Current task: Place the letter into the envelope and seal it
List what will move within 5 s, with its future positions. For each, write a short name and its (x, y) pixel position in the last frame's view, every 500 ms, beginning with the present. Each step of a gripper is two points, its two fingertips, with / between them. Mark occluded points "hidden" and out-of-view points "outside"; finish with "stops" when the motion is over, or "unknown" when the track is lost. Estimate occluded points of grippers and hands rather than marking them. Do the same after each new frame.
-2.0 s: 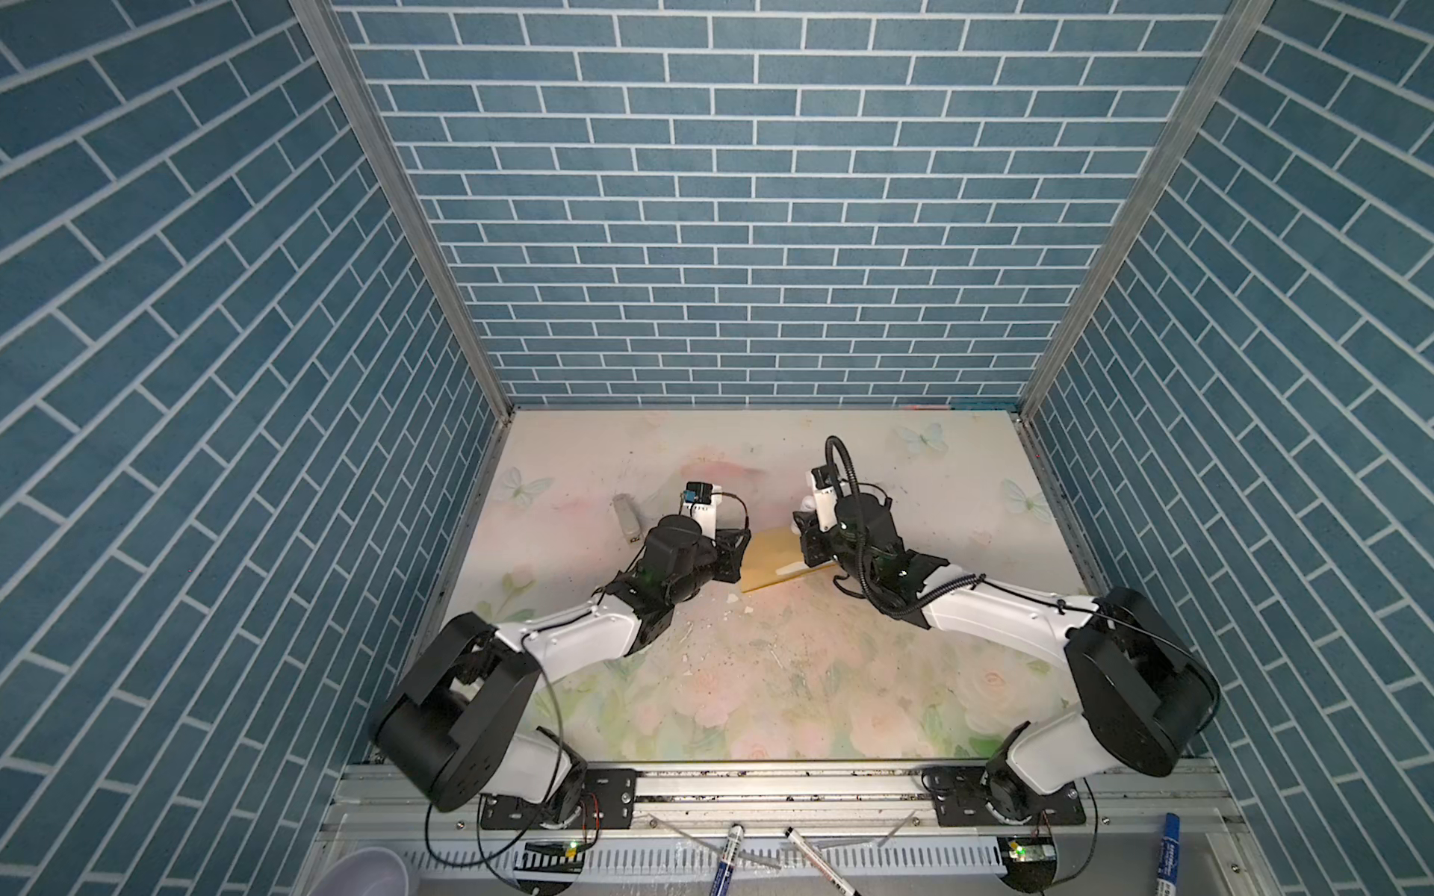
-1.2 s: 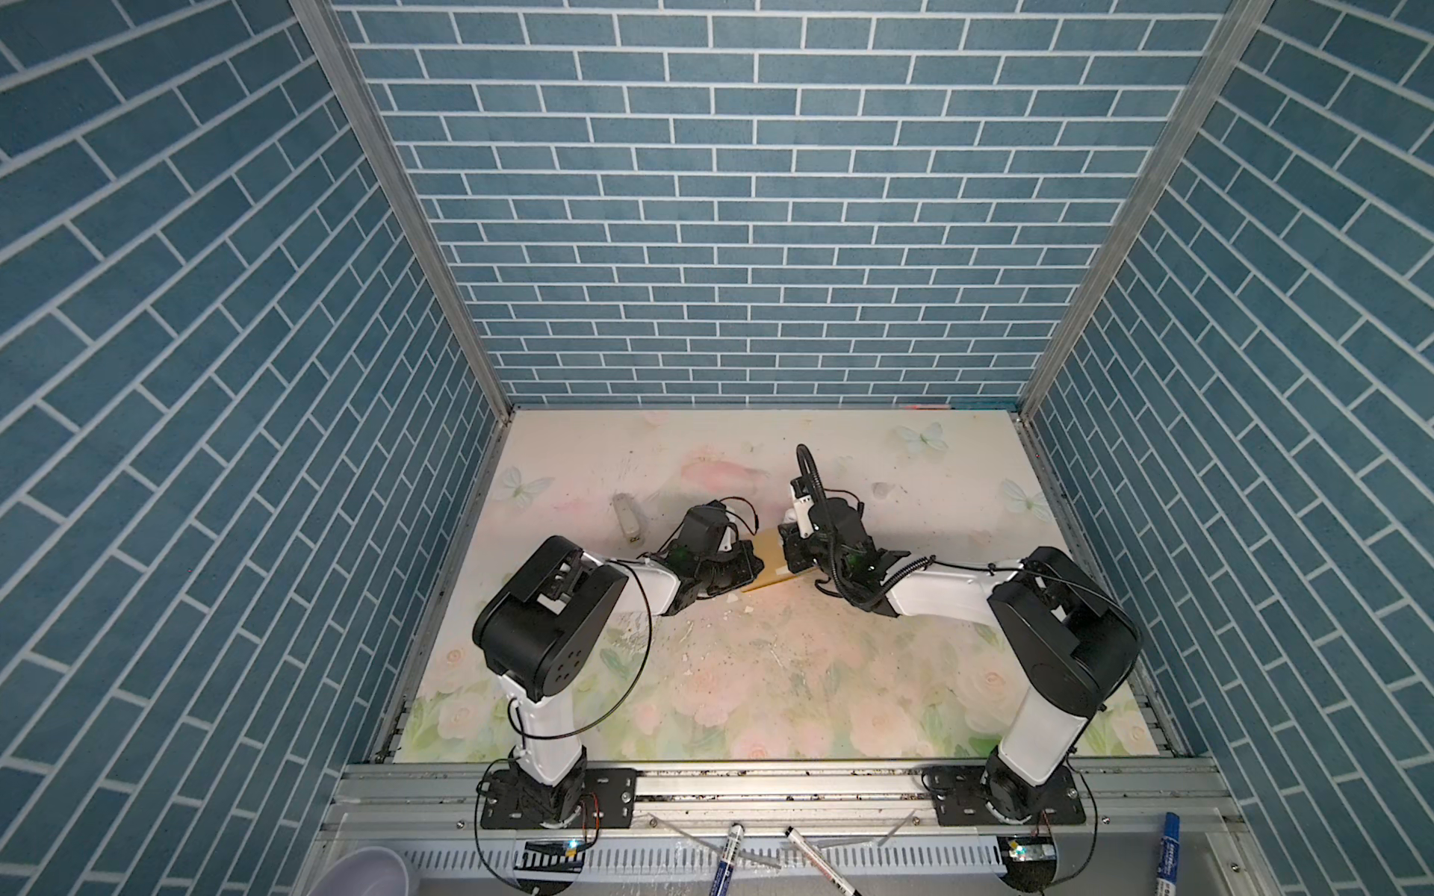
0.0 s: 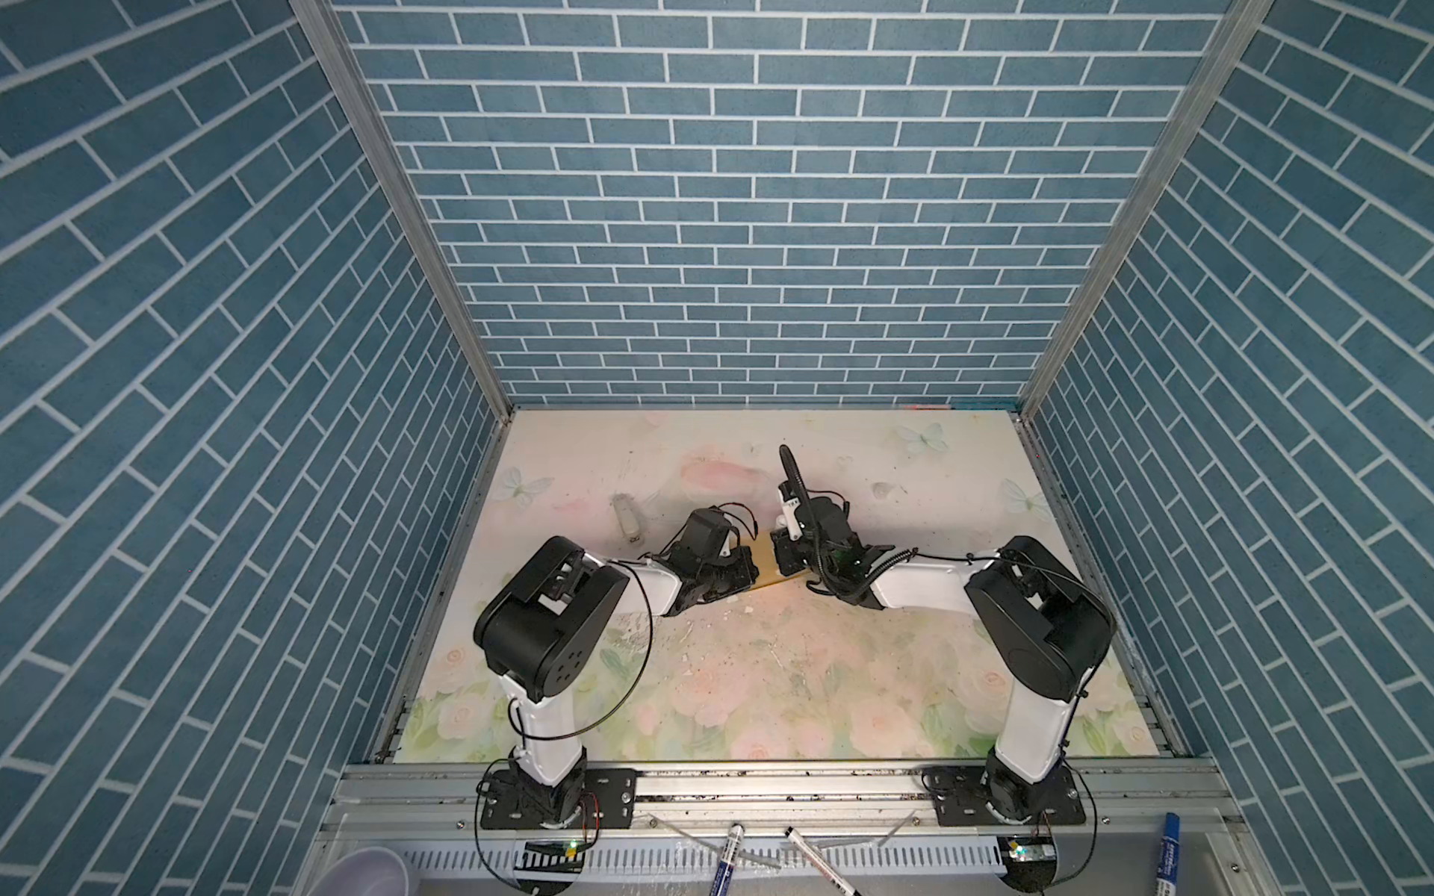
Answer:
tan envelope: (791, 551) (793, 551) (795, 551) (798, 551) (804, 551) (809, 553) (813, 553) stops
white glue stick: (780, 540) (780, 540) (781, 540) (782, 540) (791, 540) (798, 542) (804, 542) (818, 547) (829, 549) (831, 545) (810, 547)
robot's right gripper: (772, 536)/(783, 532) (775, 535)/(785, 530) (777, 533)/(788, 529) (780, 533)/(791, 529) (788, 533)/(799, 529) (796, 534)/(807, 530) (803, 534)/(814, 530) (817, 540)/(829, 536) (829, 540)/(841, 537) (832, 534)/(843, 531) (805, 524)/(816, 520)

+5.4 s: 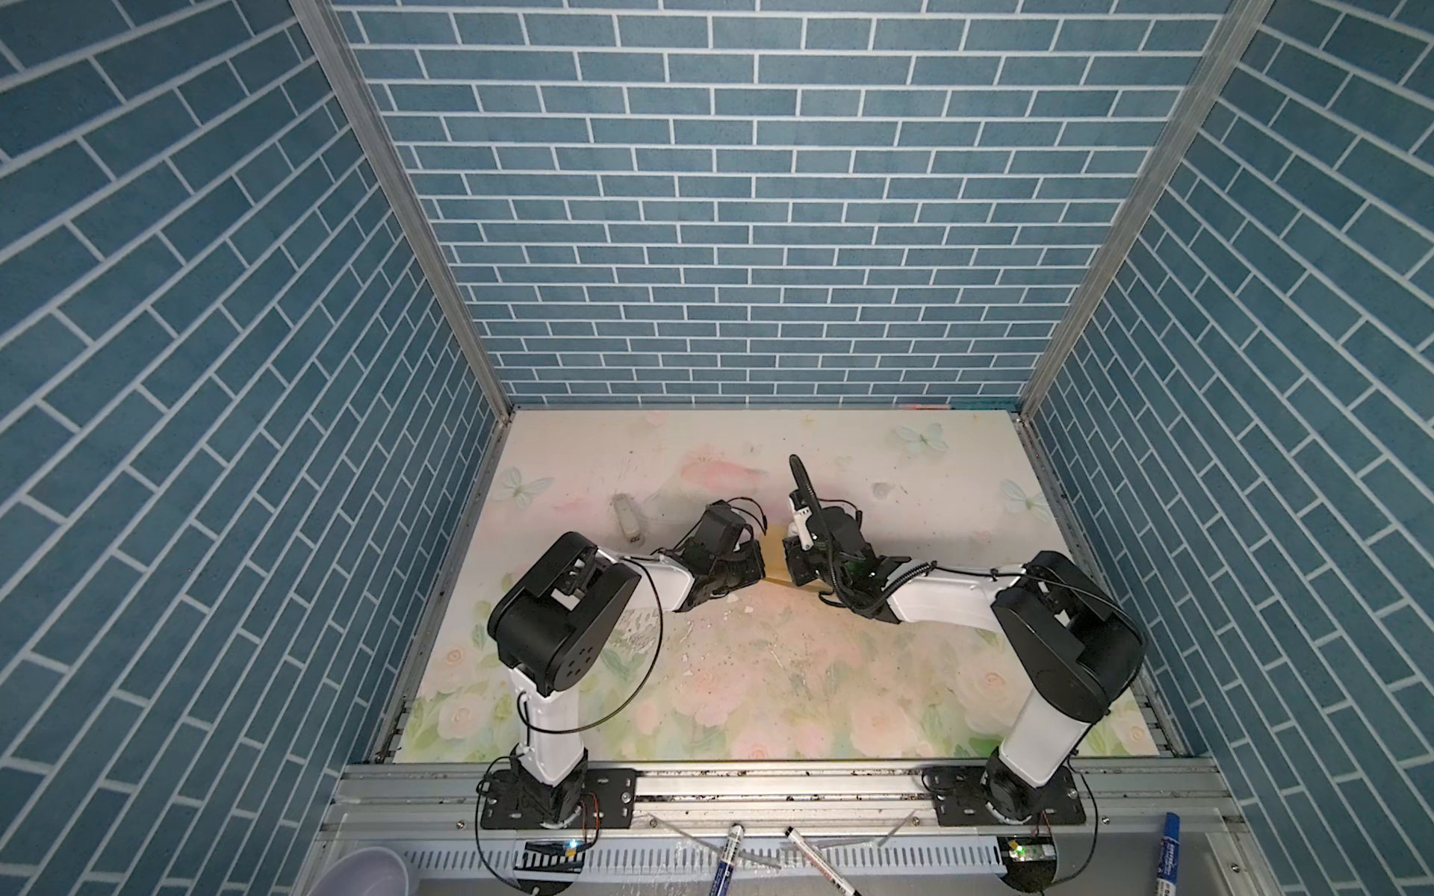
white glue stick: (793, 549) (789, 553) (800, 558) (816, 560) (832, 563) (848, 559) (862, 533) (826, 530) (795, 531) (795, 540) (800, 547)
robot's right gripper: (787, 542)/(798, 537) (786, 545)/(797, 540) (796, 548)/(807, 543) (812, 551)/(823, 546) (833, 556)/(844, 552) (842, 556)/(854, 553) (852, 530)/(864, 529) (821, 522)/(831, 520) (788, 528)/(799, 524) (788, 538)/(799, 534) (793, 542)/(804, 537)

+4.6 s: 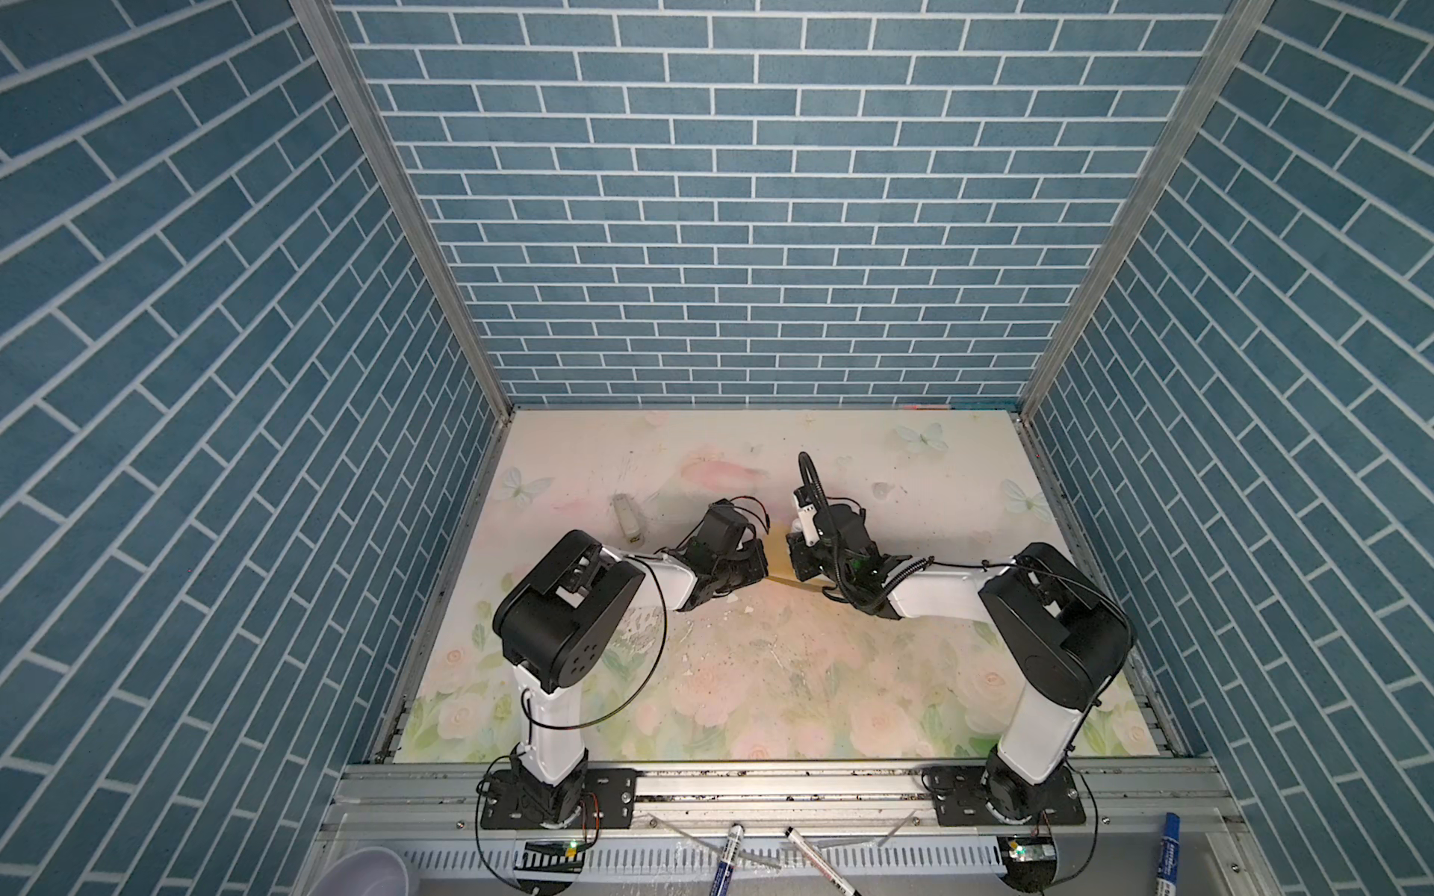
tan envelope: (825, 562) (827, 573) (825, 588) (822, 594) stops
white glue stick: (795, 542) (801, 550) (810, 561) (818, 566) (825, 565) (831, 564) (835, 557) (841, 551) (847, 546) (856, 541) (877, 538)
robot's left gripper: (765, 565)/(765, 565) (766, 564)/(766, 564) (766, 564)/(766, 564) (768, 563)/(768, 563) (768, 563)/(768, 563) (768, 563)/(768, 563) (760, 567)/(760, 567) (755, 538)/(777, 539) (766, 513)/(798, 539) (775, 504)/(806, 531) (778, 531)/(792, 580)
robot's right gripper: (788, 538)/(799, 534) (795, 545)/(806, 540) (803, 554)/(814, 549) (813, 564)/(823, 559) (815, 567)/(826, 562) (827, 564)/(838, 559) (831, 552)/(842, 548) (840, 549)/(851, 544) (849, 545)/(860, 541) (848, 543)/(860, 540) (874, 534)/(886, 532)

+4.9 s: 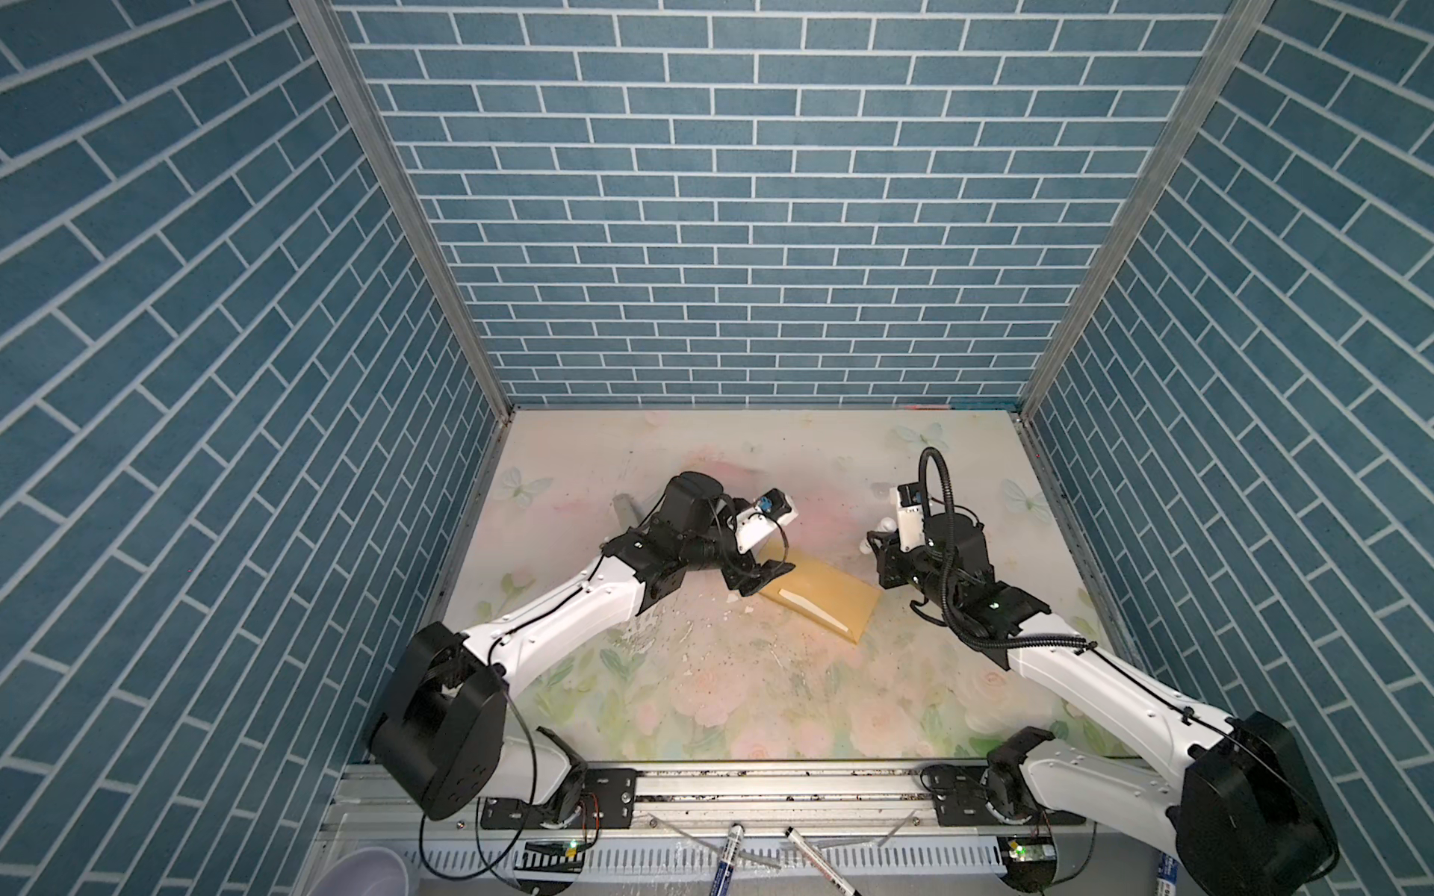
tan envelope: (813, 594) (813, 594) (813, 594) (793, 564) stops
white glue stick: (876, 538) (882, 539) (883, 540) (883, 540) (880, 539) (863, 538) (832, 542) (801, 546) (782, 552) stops
robot's left gripper: (774, 524)/(793, 566) (796, 585)/(793, 630) (797, 605)/(796, 625) (786, 588)/(786, 588) (790, 582)/(791, 583) (778, 548)/(795, 560) (753, 559)/(755, 559) (749, 572)/(749, 572) stops
robot's right gripper: (871, 535)/(883, 533) (876, 534)/(888, 533) (878, 540)/(890, 538) (878, 541)/(890, 539) (875, 539)/(887, 537) (856, 537)/(867, 534) (790, 531)/(801, 526) (780, 544)/(790, 538) stops

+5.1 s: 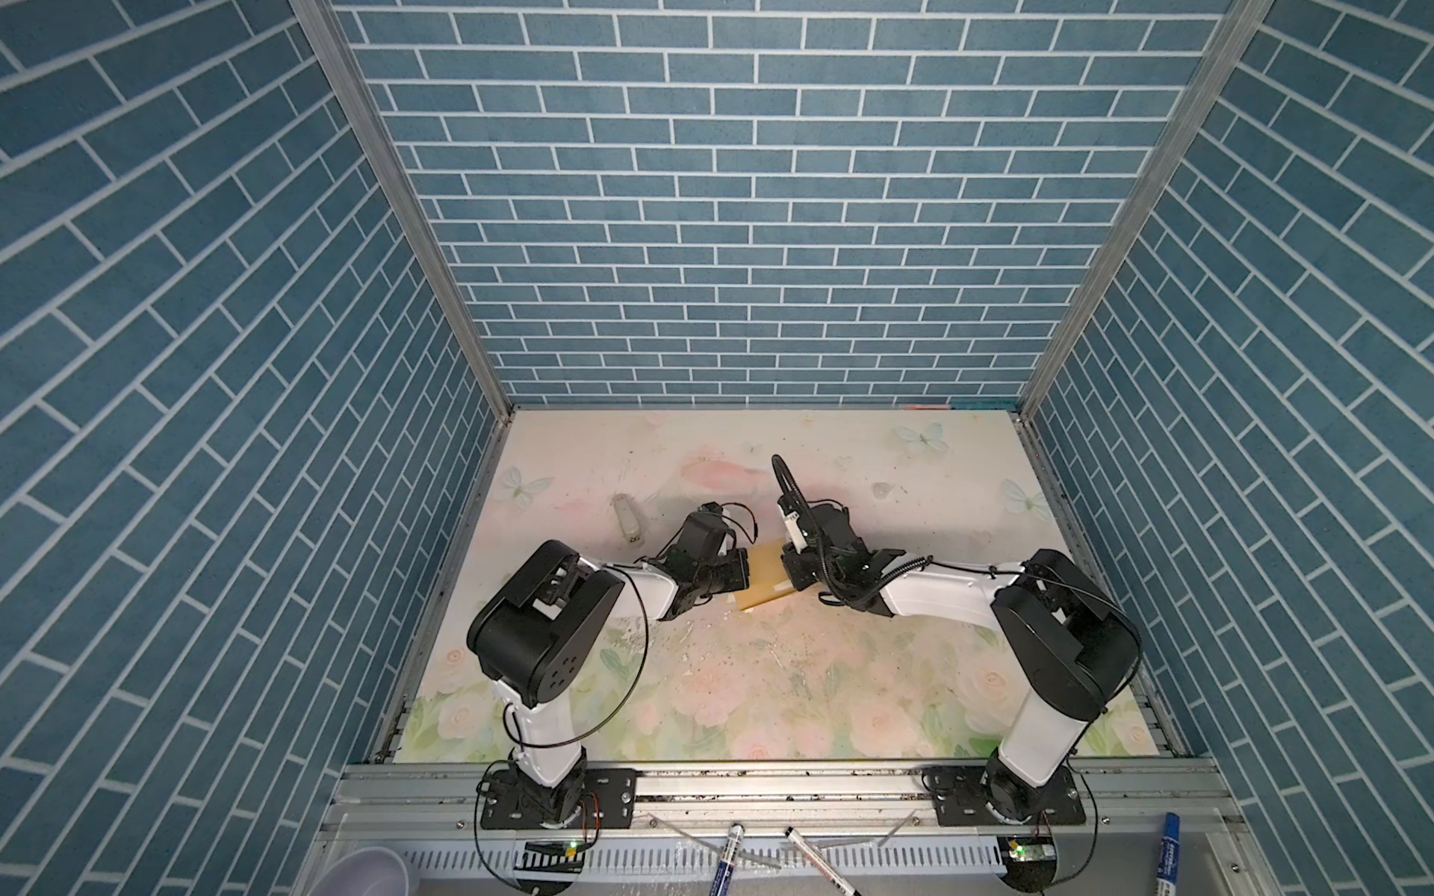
white glue stick: (789, 553) (798, 551) (804, 549) (810, 548) (815, 547) (821, 544) (826, 540) (840, 515) (838, 484) (831, 470) (822, 459)
robot's left gripper: (746, 568)/(746, 568) (746, 567)/(746, 567) (746, 568)/(746, 568) (746, 568)/(746, 568) (746, 568)/(746, 568) (746, 568)/(746, 568) (746, 568)/(746, 568) (746, 568)/(746, 568) (740, 549)/(747, 548) (712, 480)/(755, 478) (709, 485)/(746, 470)
robot's right gripper: (788, 549)/(798, 543) (796, 547)/(807, 541) (798, 547)/(809, 541) (808, 545)/(819, 540) (813, 543)/(824, 539) (819, 541)/(830, 538) (824, 539)/(835, 536) (834, 513)/(846, 511) (833, 482)/(844, 480) (827, 472)/(837, 467) (817, 462)/(828, 454)

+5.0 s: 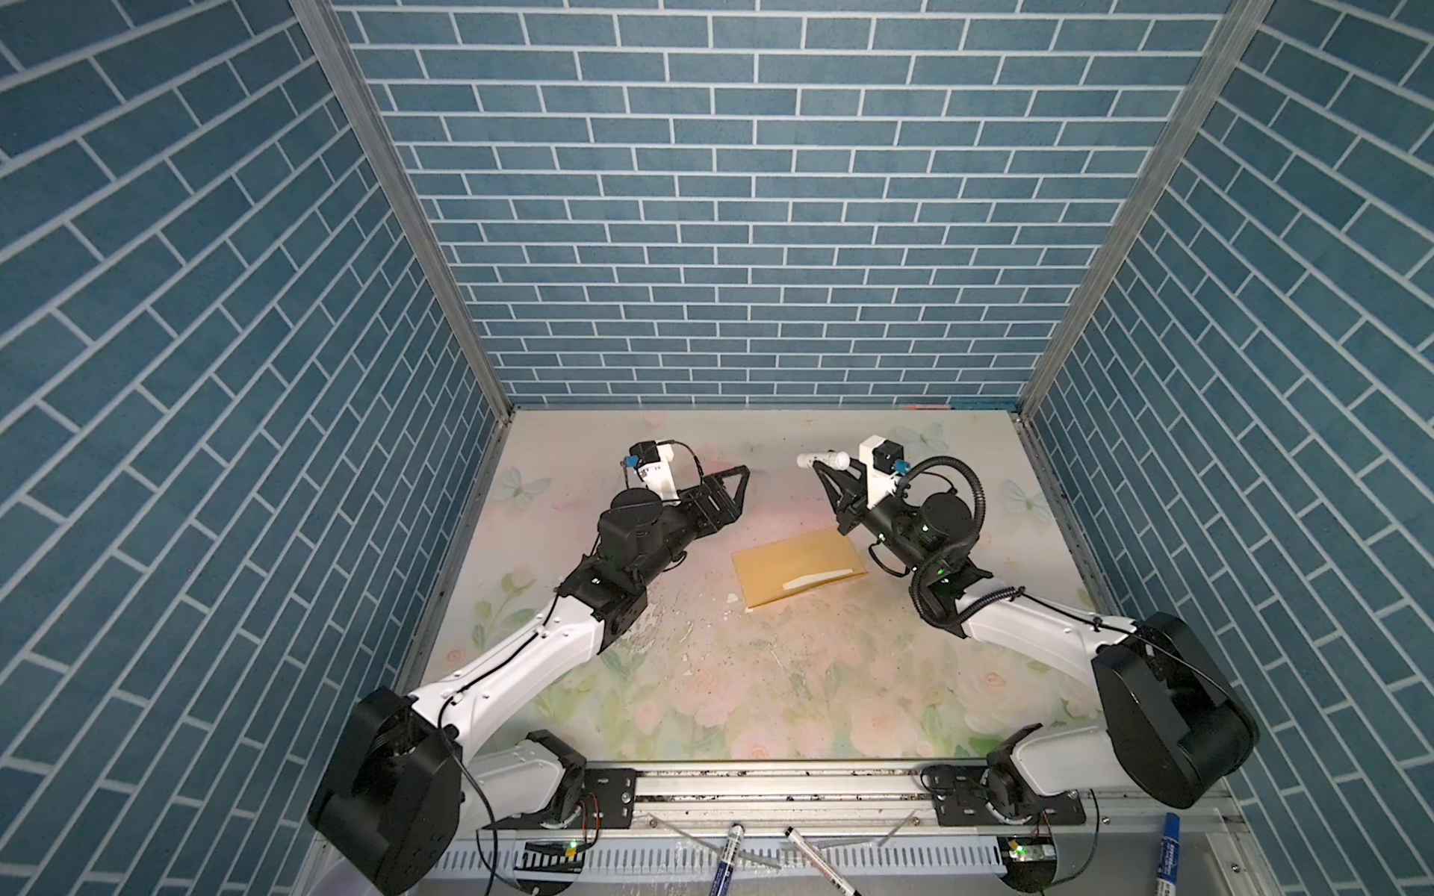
white glue stick: (822, 459) (802, 466) (778, 470) (771, 470) (773, 467) (773, 470) (743, 481) (712, 489) (703, 502) stops
robot's left gripper: (709, 485)/(746, 470) (734, 486)/(748, 449) (757, 483)/(754, 438) (770, 471)/(763, 438) (769, 461)/(766, 448) (769, 463)/(767, 451) (738, 472)/(743, 464) (705, 483)/(717, 482) (700, 499)/(713, 499) stops
robot's right gripper: (817, 462)/(828, 454) (796, 470)/(806, 461) (770, 475)/(780, 464) (761, 474)/(771, 463) (763, 469)/(773, 458) (754, 477)/(783, 449) (770, 510)/(803, 475) (814, 529)/(858, 515) (819, 552)/(858, 570) (816, 575)/(841, 592) (820, 588)/(824, 591)

